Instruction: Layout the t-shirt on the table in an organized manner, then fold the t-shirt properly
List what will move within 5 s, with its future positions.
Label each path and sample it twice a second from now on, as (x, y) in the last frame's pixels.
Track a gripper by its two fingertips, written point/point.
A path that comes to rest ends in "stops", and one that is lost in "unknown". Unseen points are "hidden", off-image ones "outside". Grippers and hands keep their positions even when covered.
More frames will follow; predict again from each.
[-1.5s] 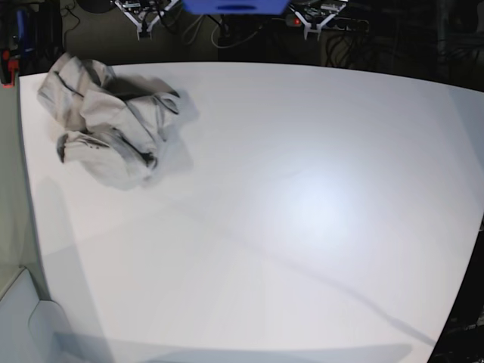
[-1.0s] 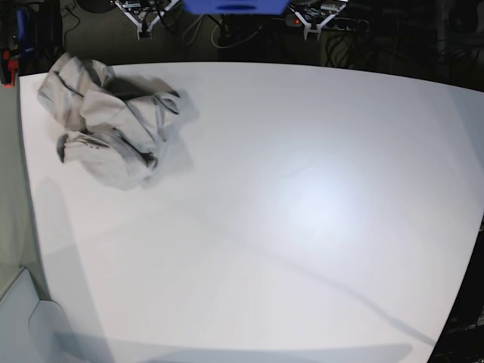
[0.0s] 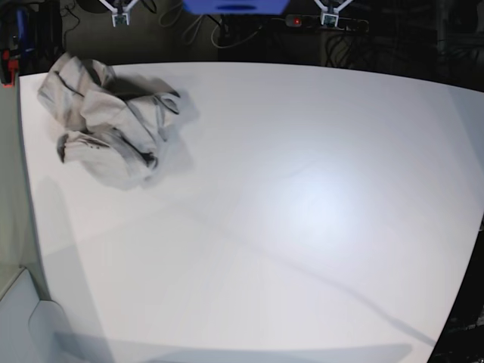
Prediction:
grey t-shirt: (109, 119) (109, 119) (109, 119) (109, 119) (109, 119) (109, 119) (109, 119) (109, 119) (109, 121) (115, 154) (152, 241)
robot's left gripper: outside (330, 9)/(330, 9) (352, 16)/(352, 16) (352, 31)/(352, 31) (370, 52)/(370, 52) (374, 63)/(374, 63) (374, 68)/(374, 68) (374, 67)/(374, 67) stops
robot's right gripper: (130, 1)/(129, 1) (108, 9)/(107, 9) (71, 16)/(70, 16) (38, 86)/(37, 87) (71, 132)/(70, 133) (103, 158)/(86, 167) (124, 146)/(107, 156) (126, 146)/(109, 155) (123, 145)/(115, 150) (127, 227)/(126, 228) outside

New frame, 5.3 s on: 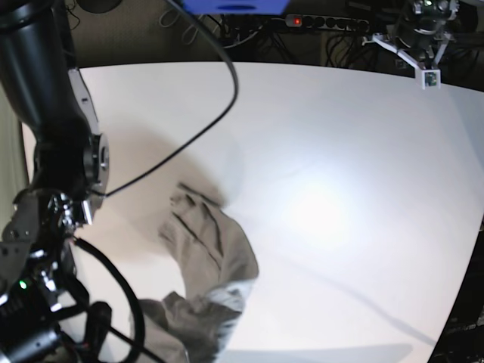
grey t-shirt: (193, 306) (204, 287) (165, 244) (159, 237) (157, 234) (157, 234) (157, 234) (157, 234) (157, 234) (160, 235) (174, 228)
robot's left gripper: (397, 66)/(397, 66) (400, 76)/(400, 76) (399, 83)/(399, 83) (400, 87)/(400, 87) (398, 164)/(363, 169) (290, 243)/(252, 237) (287, 273)/(251, 262) (292, 238)/(257, 234) (293, 242)/(258, 239) (270, 244)/(268, 243) (285, 238)/(283, 237)
robot's right gripper: outside outside (61, 263)/(55, 265) (86, 177)/(61, 188) (70, 159)/(43, 167) (74, 155)/(47, 162) (67, 147)/(40, 154) stops

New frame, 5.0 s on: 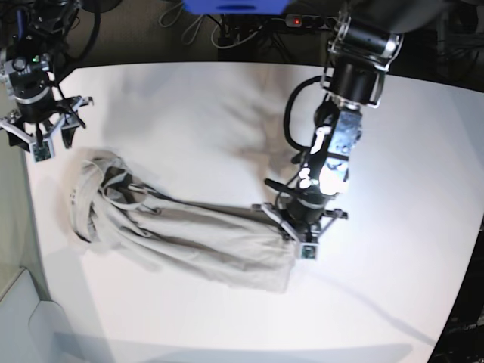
grey t-shirt: (174, 228) (274, 204) (287, 196) (298, 189) (298, 189) (297, 189) (294, 191) (292, 190) (298, 167) (299, 163) (298, 163)
robot's left gripper: (285, 238)/(283, 237) (393, 267)/(391, 268) (383, 169)/(381, 168) (379, 125)/(377, 125) (375, 126)/(373, 125) (375, 122)/(373, 122) (375, 122)/(372, 122) (412, 122)/(410, 123) (464, 139)/(462, 139) (443, 133)/(441, 133) (438, 129)/(437, 129)
robot's right gripper: (69, 147)/(42, 153) (78, 152)/(51, 160) (109, 168)/(81, 180) (189, 230)/(165, 251) (231, 237)/(213, 257) (234, 240)/(217, 258) (211, 264)/(209, 265) (142, 289)/(140, 290) (69, 303)/(68, 303) (154, 255)/(143, 260) (225, 241)/(208, 255)

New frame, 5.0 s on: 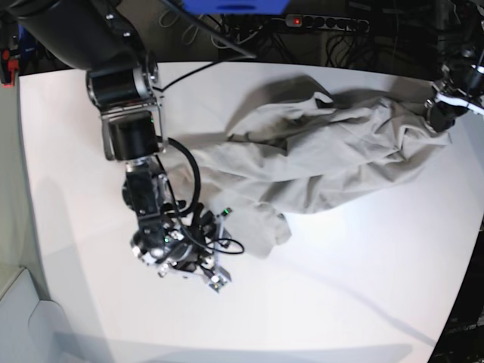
grey t-shirt: (298, 163) (298, 163) (298, 163) (284, 171) (269, 180) (271, 198) (276, 219) (277, 238) (281, 223) (291, 206) (305, 203)
robot's left gripper: (438, 129)/(437, 129) (439, 128)/(438, 129) (439, 128)/(437, 129) (439, 128)/(437, 129) (431, 121)/(430, 122) (423, 134)/(421, 135) (457, 159)/(456, 160) outside outside outside outside
robot's right gripper: (225, 241)/(208, 255) (239, 224)/(223, 237) (226, 242)/(208, 252) (221, 228)/(212, 234) (183, 274)/(181, 274) (128, 341)/(126, 342) (129, 344)/(127, 344) outside outside (127, 334)/(126, 335) (146, 343)/(138, 345)

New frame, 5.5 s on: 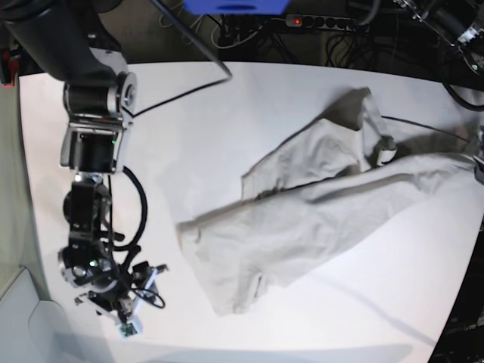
grey t-shirt: (318, 200) (318, 197) (318, 197) (318, 196) (311, 196) (266, 197) (221, 198) (170, 194) (192, 209) (214, 224) (231, 251)
robot's left gripper: outside/(482, 180) outside outside/(482, 158) outside/(468, 127) outside/(464, 129) (482, 117)/(457, 145) (472, 123)/(446, 149) (463, 132)/(435, 157) (452, 138)/(424, 163) stops
robot's right gripper: (154, 300)/(132, 308) (215, 219)/(193, 238) (285, 140)/(270, 161) (286, 153)/(272, 172) (263, 165)/(262, 167) (183, 230)/(181, 232) (72, 312)/(70, 313) (7, 284)/(5, 285) (84, 340)/(81, 341) outside outside

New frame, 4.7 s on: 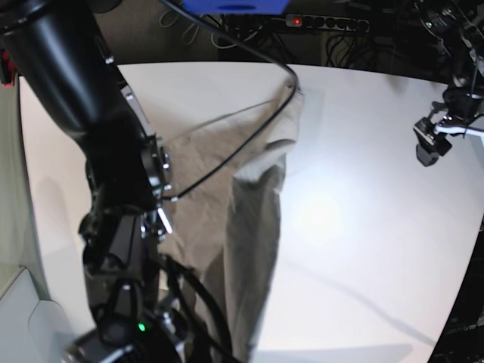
grey t-shirt: (223, 231) (236, 265) (194, 263) (157, 227) (157, 228) (157, 228) (158, 227) (171, 223) (214, 208) (219, 191) (219, 184)
robot's left gripper: (452, 137)/(424, 162) (460, 134)/(434, 160) (463, 134)/(437, 161) (433, 154)/(402, 176) (337, 193)/(298, 203) (304, 186)/(265, 192) (300, 189)/(277, 193) (324, 185)/(323, 185) (418, 200)/(418, 201) (452, 180)/(452, 180) (423, 163)/(422, 164)
robot's right gripper: outside outside outside (34, 268)/(32, 268) (38, 258)/(36, 258) (39, 256)/(37, 257) (39, 256)/(37, 257) (39, 257)/(37, 257) (39, 247)/(37, 248) (28, 222)/(26, 222) (26, 205)/(24, 205)

